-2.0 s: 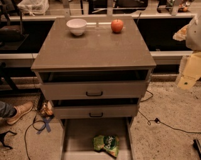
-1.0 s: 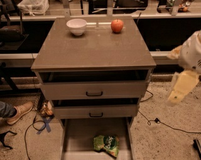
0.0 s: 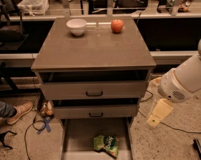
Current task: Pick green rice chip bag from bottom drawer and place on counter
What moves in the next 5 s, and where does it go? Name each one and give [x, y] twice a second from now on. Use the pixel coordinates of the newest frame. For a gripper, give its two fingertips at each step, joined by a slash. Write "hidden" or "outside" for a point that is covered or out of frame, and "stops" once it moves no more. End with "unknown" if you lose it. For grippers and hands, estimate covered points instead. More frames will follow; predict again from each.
robot gripper: [151, 83]/[150, 126] [148, 92]/[144, 132] [144, 100]/[138, 137] [139, 108]/[131, 143] [134, 116]/[124, 148] [130, 120]/[119, 150] [125, 125]/[114, 152] [122, 124]/[112, 152] [116, 123]/[108, 152] [110, 123]/[104, 151] [108, 123]/[102, 151]

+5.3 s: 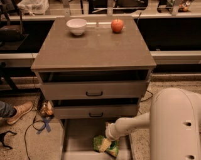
green rice chip bag: [107, 145] [107, 145] [107, 145] [107, 145] [107, 145] [107, 145] [107, 143] [108, 139] [110, 135] [114, 130] [120, 121]
robot gripper: [106, 124]/[101, 151] [107, 125]/[104, 152] [109, 127]/[107, 153] [108, 129]/[107, 154] [108, 131]/[106, 155] [109, 133]/[106, 152] [109, 135]/[105, 148] [110, 133]/[106, 143] [113, 129]/[110, 140] [117, 124]/[114, 136] [124, 115]/[121, 127]

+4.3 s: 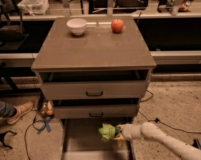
green rice chip bag: [112, 133] [118, 124] [124, 115] [130, 105] [136, 94] [140, 92] [150, 82] [159, 68] [153, 51] [141, 36] [127, 32]
robot gripper: [115, 128]/[112, 139] [121, 118]/[119, 130] [128, 109]/[125, 121] [134, 99]/[132, 111] [140, 88]/[139, 101] [144, 85]/[143, 98] [155, 76]/[154, 89] [164, 62]/[163, 76] [158, 44]/[156, 59] [146, 29]/[144, 44] [133, 25]/[130, 40]

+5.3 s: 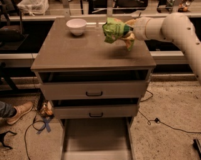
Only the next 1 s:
green rice chip bag: [119, 31] [113, 34] [109, 38]
robot gripper: [125, 24]/[122, 38] [119, 23]/[115, 39] [113, 20]/[111, 41]

